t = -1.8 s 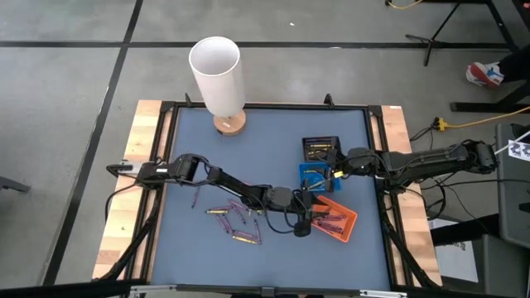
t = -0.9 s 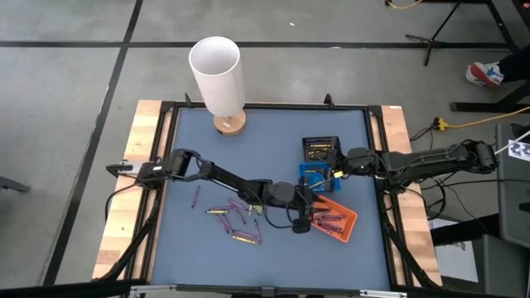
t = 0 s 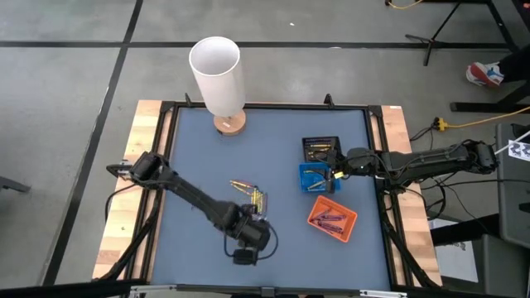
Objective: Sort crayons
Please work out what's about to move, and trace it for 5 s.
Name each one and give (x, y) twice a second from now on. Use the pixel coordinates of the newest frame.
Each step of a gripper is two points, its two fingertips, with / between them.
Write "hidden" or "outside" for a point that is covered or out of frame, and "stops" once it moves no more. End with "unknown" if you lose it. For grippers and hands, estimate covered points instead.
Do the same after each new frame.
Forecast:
yellow crayon: hidden hidden hidden hidden (271, 225) (280, 213) (292, 199) (304, 184) (308, 178) stops
robot's left gripper: (254, 236)/(253, 240) (238, 236)/(238, 240) (238, 237)/(237, 239) (238, 238)/(238, 238) (257, 232)/(257, 233) (282, 205)/(283, 206) (296, 192)/(296, 192) (298, 188)/(299, 188) (302, 181)/(303, 182) stops
robot's right gripper: (308, 168)/(309, 161) (308, 168)/(309, 161) (308, 168)/(309, 161) (308, 168)/(309, 161) (308, 176)/(308, 169) (309, 183)/(308, 177) (309, 184)/(308, 177) (309, 184)/(308, 178) (307, 182)/(306, 175) (307, 180)/(306, 175) (306, 176)/(306, 175)

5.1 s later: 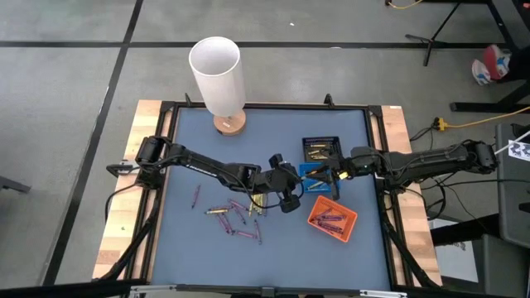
yellow crayon: (310, 175) (316, 163) (321, 152) stops
robot's left gripper: (302, 180)/(302, 181) (298, 175)/(300, 182) (297, 175)/(300, 183) (295, 177)/(297, 185) (286, 201)/(287, 208) (264, 222)/(267, 227) (256, 224)/(261, 227) (255, 225)/(260, 227) stops
robot's right gripper: (306, 174)/(306, 173) (311, 160)/(312, 159) (322, 154)/(323, 153) (324, 150)/(326, 147) (323, 152)/(327, 145) (321, 155)/(325, 148) (321, 156)/(325, 149) (319, 160)/(323, 153) stops

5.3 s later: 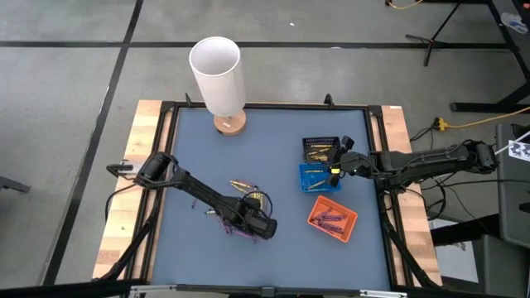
purple crayon: (254, 232) (255, 231) hidden hidden (318, 208) (322, 211) stops
robot's left gripper: (254, 227)/(256, 228) (256, 228)/(257, 228) (276, 230)/(277, 230) (310, 211)/(310, 211) (317, 208)/(317, 208) (321, 211)/(321, 211) (320, 210)/(320, 211) (320, 211)/(320, 213) (319, 210)/(320, 214) (318, 207)/(320, 215) (314, 195)/(315, 202)

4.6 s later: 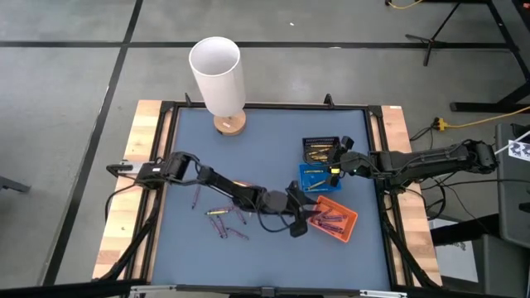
robot's left gripper: (319, 205)/(321, 213) (307, 191)/(307, 197) (252, 170)/(254, 175) (238, 177)/(239, 182) (240, 184)/(240, 189) (241, 188)/(241, 193) stops

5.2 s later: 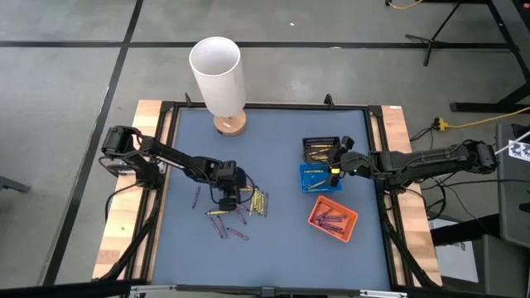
yellow crayon: (242, 189) (251, 182) (273, 168) (296, 154) (316, 148) stops
robot's left gripper: (240, 190)/(240, 191) (256, 186)/(256, 186) (281, 161)/(281, 161) (293, 151)/(293, 151) (316, 149)/(316, 150) (315, 146)/(317, 150) (316, 146)/(319, 152) (303, 157)/(305, 163) (282, 165)/(283, 172) (254, 174)/(256, 180) (247, 179)/(250, 184)
robot's right gripper: (319, 160)/(323, 153) (319, 160)/(323, 153) (314, 162)/(317, 154) (306, 176)/(306, 167) (306, 176)/(305, 167) (306, 176)/(305, 167) (306, 176)/(306, 167) (307, 181)/(305, 173) (295, 191)/(293, 182) (278, 199)/(275, 190) (269, 205)/(265, 197)

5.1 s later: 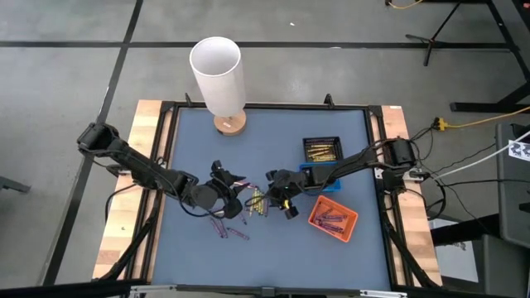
purple crayon: (266, 204) (266, 204) (265, 205) (265, 206) (266, 204) (274, 202) (296, 202) (315, 209) (320, 209) stops
robot's left gripper: (248, 179)/(250, 184) (248, 179)/(250, 184) (248, 179)/(250, 185) (248, 179)/(250, 185) (248, 179)/(250, 185) (249, 184)/(251, 189) (249, 184)/(251, 189) (248, 184)/(250, 189) (248, 184)/(250, 189) (248, 184)/(250, 189) (254, 188)/(256, 196)
robot's right gripper: (268, 206)/(265, 198) (269, 208)/(265, 200) (271, 207)/(267, 200) (271, 206)/(269, 202) (270, 205)/(270, 204) (273, 202)/(273, 201) (301, 205)/(301, 204) (318, 213)/(318, 212) (338, 219)/(338, 218) (337, 215)/(337, 212) (337, 218)/(336, 210)

